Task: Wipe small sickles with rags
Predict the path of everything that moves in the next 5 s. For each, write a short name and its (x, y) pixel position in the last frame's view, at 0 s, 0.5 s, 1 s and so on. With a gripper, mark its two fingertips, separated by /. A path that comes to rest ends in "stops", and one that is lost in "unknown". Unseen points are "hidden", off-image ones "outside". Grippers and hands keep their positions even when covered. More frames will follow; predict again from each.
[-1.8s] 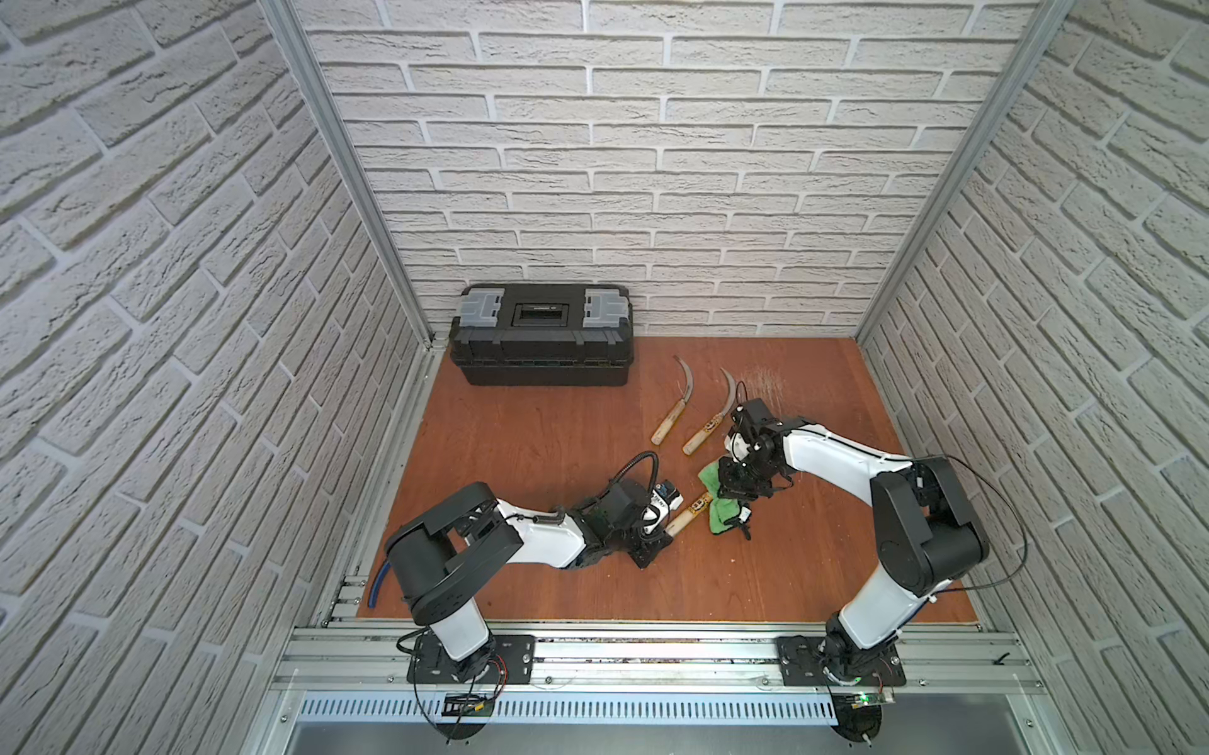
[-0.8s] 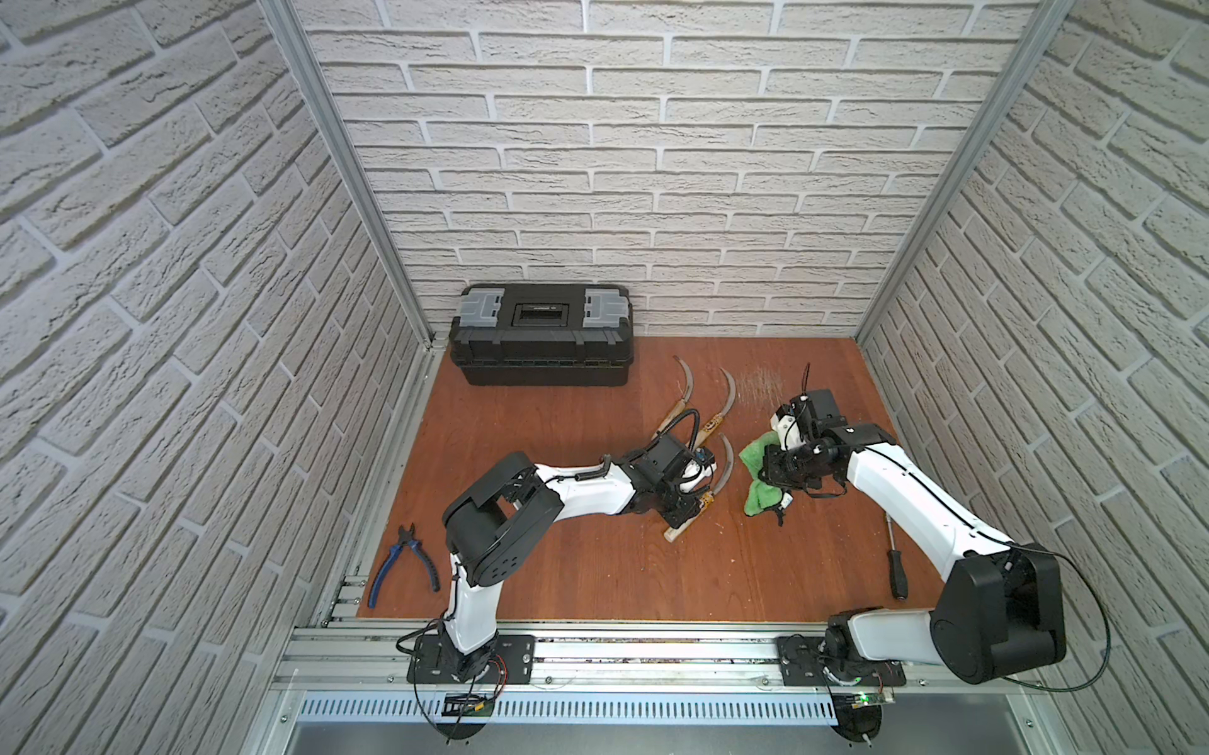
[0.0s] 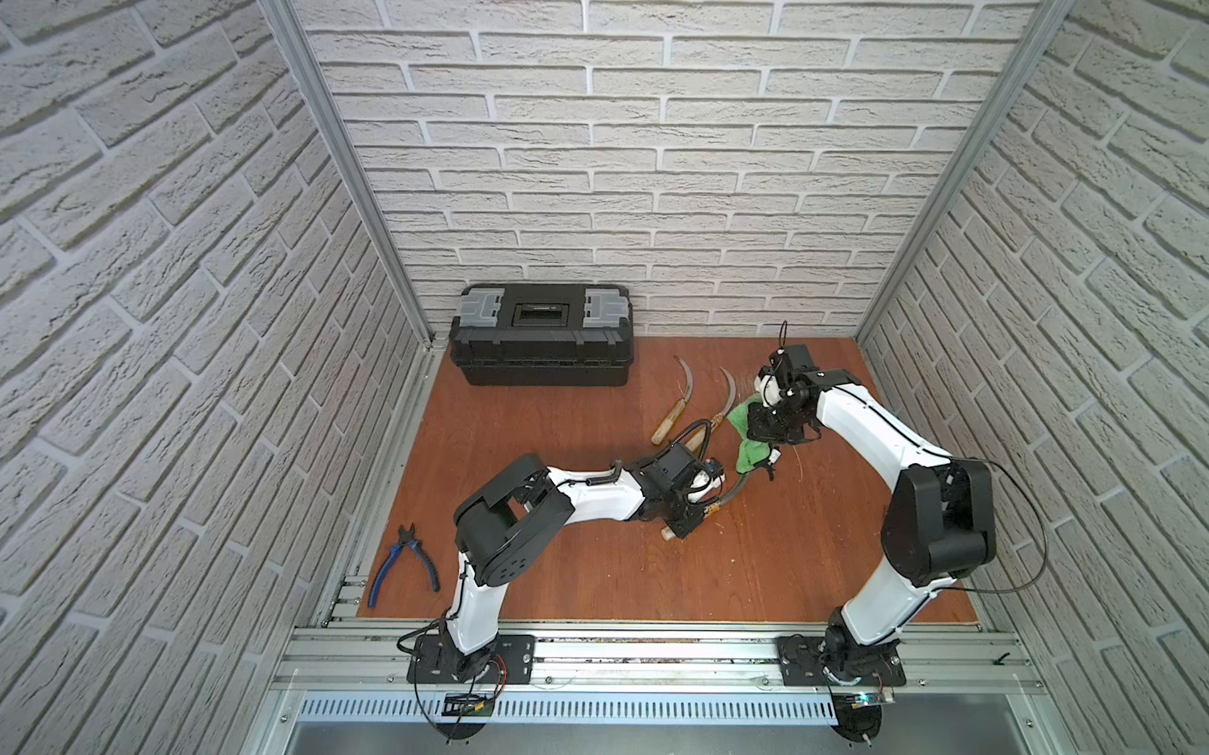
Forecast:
green rag: (750, 436) (744, 449) (750, 468) (742, 502) (747, 476) (745, 460) (744, 491) (737, 506) (746, 462) (744, 489) (739, 521)
robot's right gripper: (751, 436)/(758, 437) (745, 449)/(751, 450) (749, 470)/(755, 470) (737, 503)/(744, 503) (746, 479)/(753, 479) (741, 454)/(747, 454) (741, 493)/(748, 493) (732, 503)/(739, 503) (745, 460)/(752, 460) (743, 489)/(750, 489) (733, 519)/(739, 520)

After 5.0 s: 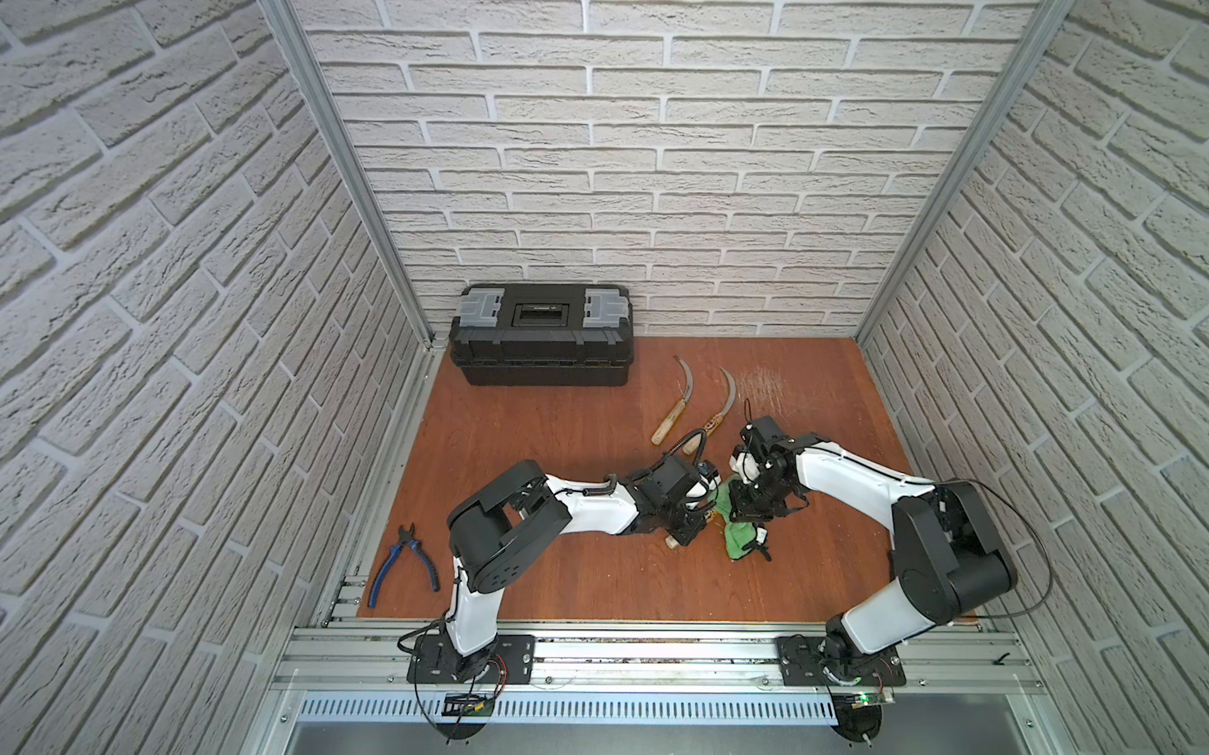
green rag: (739, 521) (761, 508) (768, 506) (764, 488) (728, 444) (711, 438) (700, 443) (689, 464) (685, 472) (687, 420) (686, 404)
small sickle with wooden handle and yellow label: (718, 510) (715, 505) (716, 504) (695, 472) (696, 446) (690, 434) (680, 425) (674, 413) (672, 404) stops
robot's left gripper: (695, 518)/(703, 525) (696, 510)/(708, 521) (703, 507)/(711, 515) (687, 491)/(696, 496) (695, 444)/(701, 443) (695, 431)/(699, 428) (687, 428)/(690, 425) (673, 416)/(677, 413) (673, 410)/(676, 407) (675, 413)/(678, 410) (673, 401)/(676, 398)
robot's right gripper: (733, 519)/(739, 520) (761, 505)/(768, 507) (766, 508)/(773, 510) (763, 493)/(769, 495) (727, 445)/(733, 446) (699, 427)/(705, 427) (690, 433)/(696, 432) (676, 472)/(682, 470) (697, 473)/(703, 473) (682, 414)/(687, 415) (675, 406)/(679, 407)

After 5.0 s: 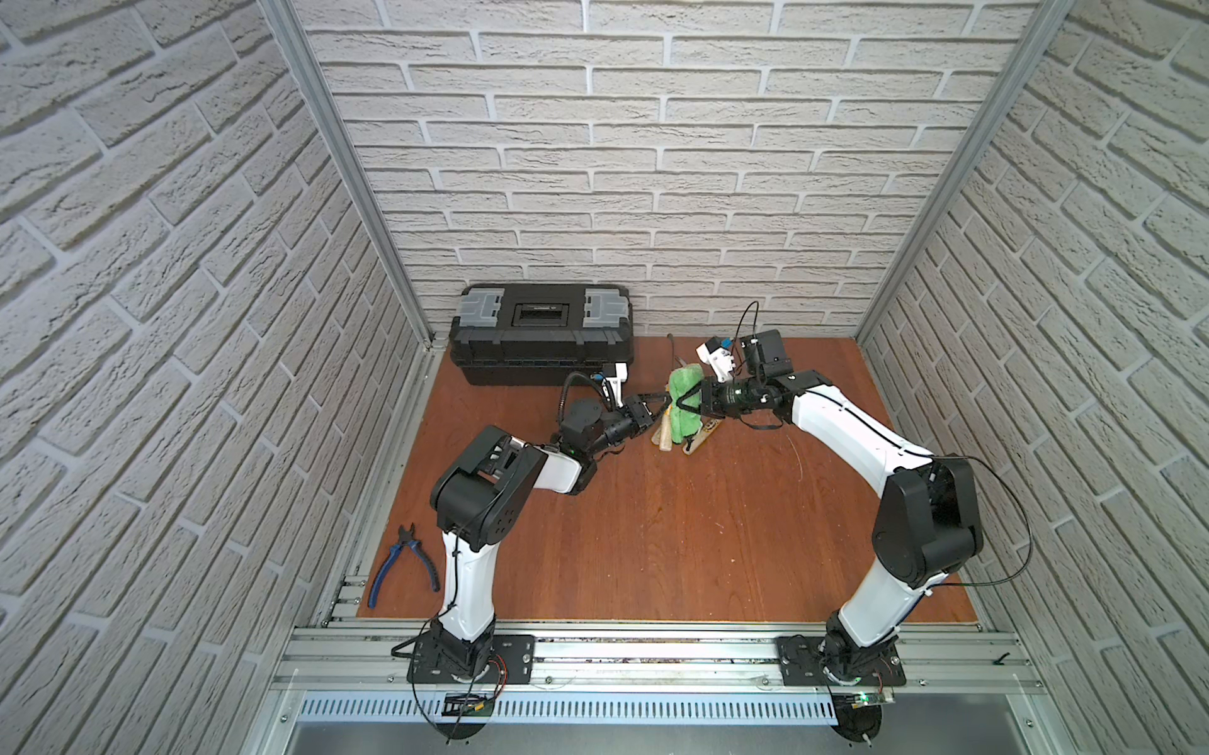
green rag: (686, 404) (663, 445) (678, 479) (705, 490) (731, 501) stops
robot's left gripper: (673, 401)/(676, 398) (670, 403)/(673, 400) (674, 401)/(677, 398) (666, 415)/(669, 413) (663, 418)/(666, 415) stops
robot's right gripper: (675, 406)/(679, 407) (654, 448)/(658, 449) (672, 481)/(677, 481) (729, 495)/(735, 495) (724, 503)/(747, 504) (710, 493)/(747, 493) (709, 492)/(749, 490) (722, 488)/(766, 483) (728, 483)/(774, 476) (726, 465)/(766, 459) (692, 435)/(712, 441)

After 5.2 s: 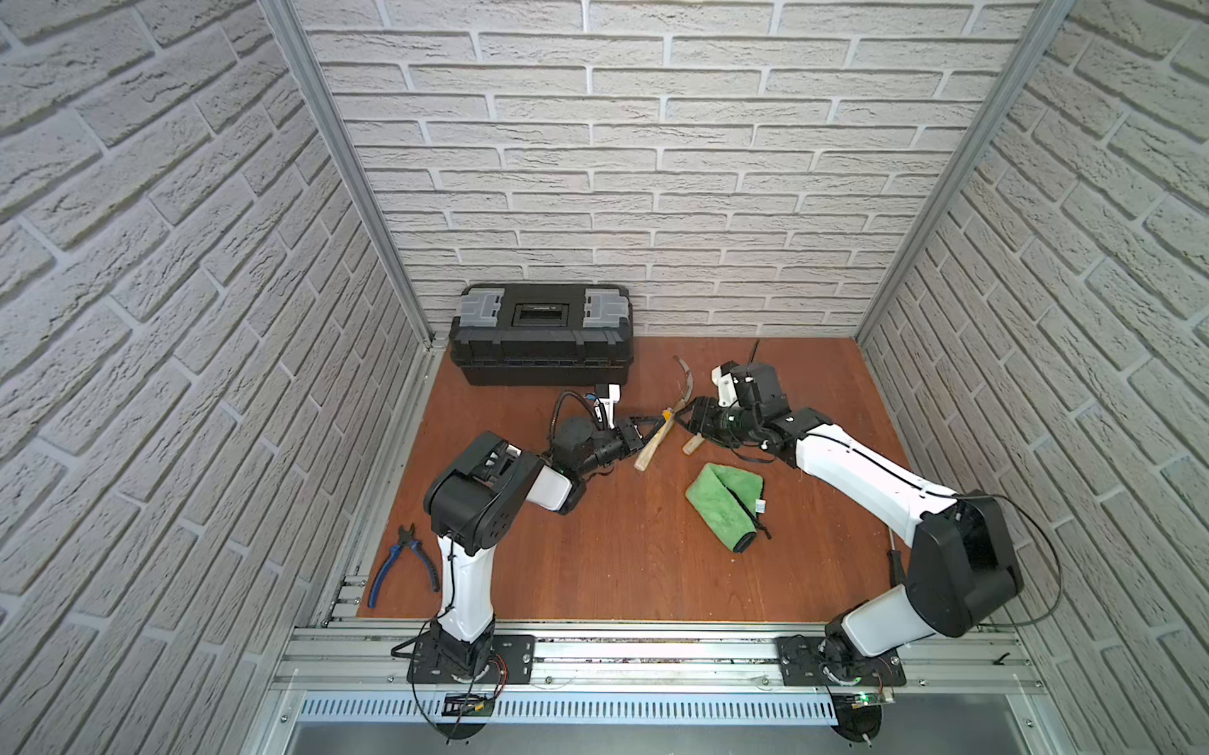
small sickle with wooden handle and yellow label: (665, 417) (665, 418) (665, 419) (666, 419) (667, 419) (667, 418) (662, 416) (648, 421) (645, 431) stops
robot's left gripper: (660, 424)/(664, 421) (661, 424)/(664, 421) (661, 424)/(664, 421) (670, 431)/(675, 428) (678, 439)/(682, 436) (684, 442)/(688, 440) (683, 441)/(686, 439) (664, 449)/(667, 447) (658, 458)/(661, 455) stops
robot's right gripper: (675, 417)/(694, 426) (658, 408)/(672, 417) (658, 408)/(664, 412) (660, 404)/(666, 408) (661, 403)/(668, 407) (663, 401)/(671, 404) (667, 402)/(680, 406) (696, 426)/(732, 419) (710, 494)/(750, 473) (710, 491)/(744, 464) (713, 495)/(740, 478)

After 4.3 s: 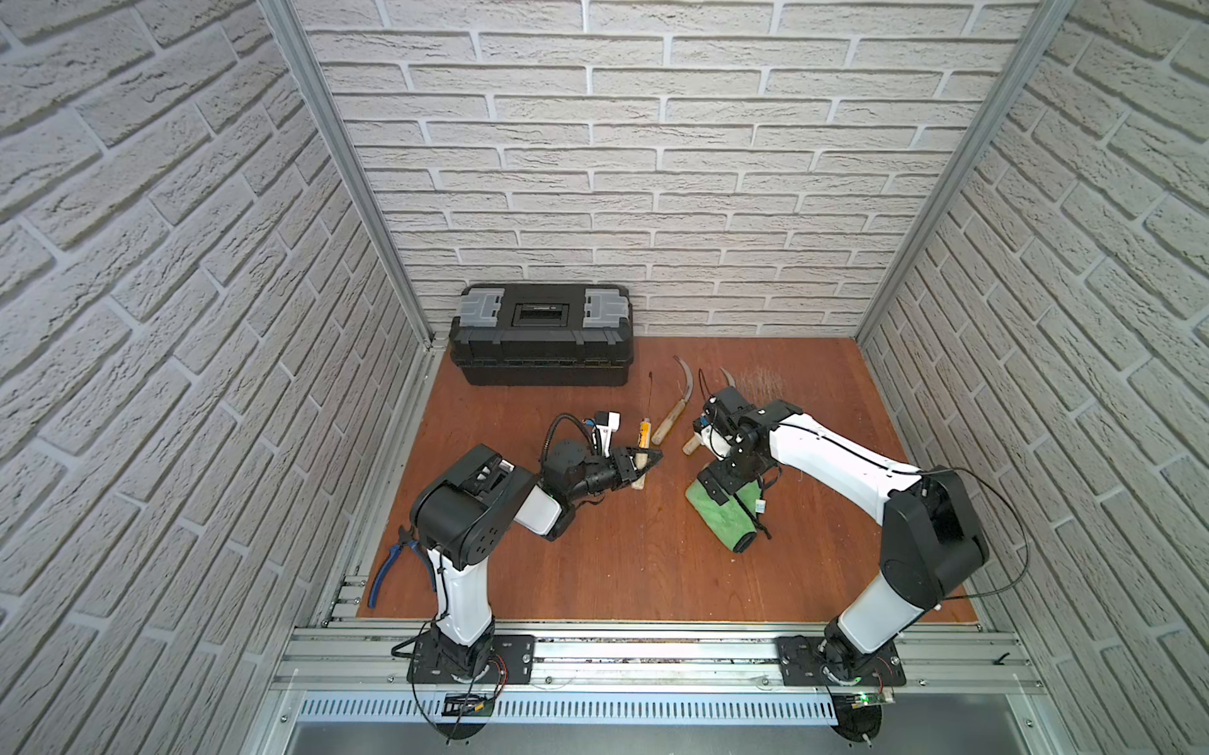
green rag: (725, 506) (725, 506) (725, 506) (725, 506) (723, 455) (714, 410) (703, 396) (695, 389) (686, 393) (689, 407) (695, 401)
small sickle with wooden handle and yellow label: (644, 432) (644, 430) (643, 428) (642, 427) (659, 438) (678, 447) stops
robot's left gripper: (658, 458)/(661, 456) (654, 456)/(658, 453) (656, 453)/(660, 450) (656, 453)/(659, 450) (671, 466)/(675, 464) (690, 476)/(693, 474) (691, 479)/(695, 477) (697, 471)/(700, 469) (691, 462)/(694, 460) (686, 459)/(689, 457) (693, 471)/(696, 469)
robot's right gripper: (712, 495)/(748, 468) (713, 494)/(744, 472) (710, 503)/(735, 489) (720, 495)/(724, 493) (725, 439)/(730, 438) (718, 399)/(723, 400) (706, 384)/(710, 386) (692, 378)/(696, 380) (681, 385)/(684, 387) (677, 404)/(680, 405) (728, 378)/(732, 380)

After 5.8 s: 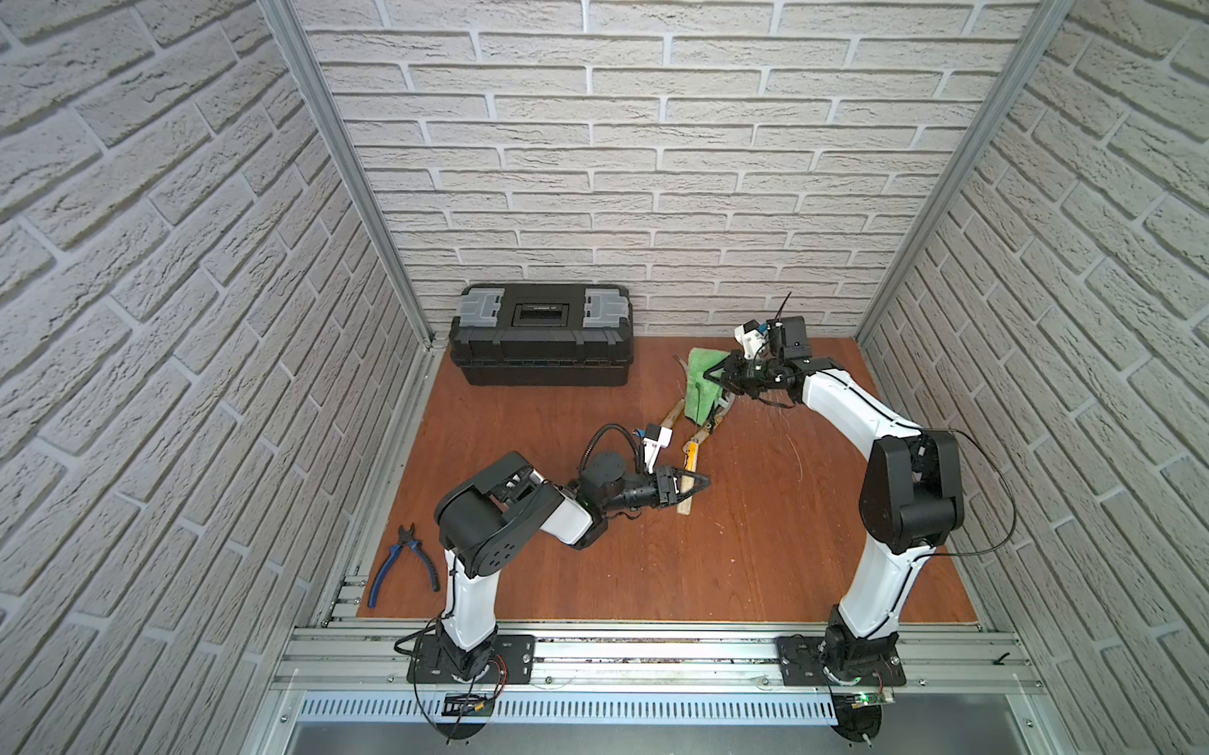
green rag: (705, 385) (708, 387) (695, 406) (701, 411) (718, 379) (709, 376) (700, 373) (688, 378) (679, 392) (696, 390) (718, 374)
small sickle with wooden handle and yellow label: (691, 455) (695, 445) (684, 438) (686, 430) (682, 430) (687, 437) (689, 438) (682, 432) (671, 422) (676, 418) (686, 423)
robot's left gripper: (707, 485)/(710, 484) (710, 476)/(713, 474) (700, 469)/(704, 466) (700, 458)/(703, 456) (698, 459)/(701, 457) (705, 466)/(708, 465) (707, 467)/(710, 466) (703, 461)/(706, 459) (689, 455)/(692, 452) (693, 443)/(696, 441) (718, 466)/(720, 465)
robot's right gripper: (705, 374)/(708, 377) (705, 377)/(708, 379) (689, 398)/(692, 399) (700, 404)/(703, 405) (719, 369)/(723, 370) (710, 367)/(713, 369) (700, 357)/(703, 359) (682, 369)/(685, 370) (667, 394)/(670, 396) (703, 386)/(706, 387) (716, 366)/(719, 369)

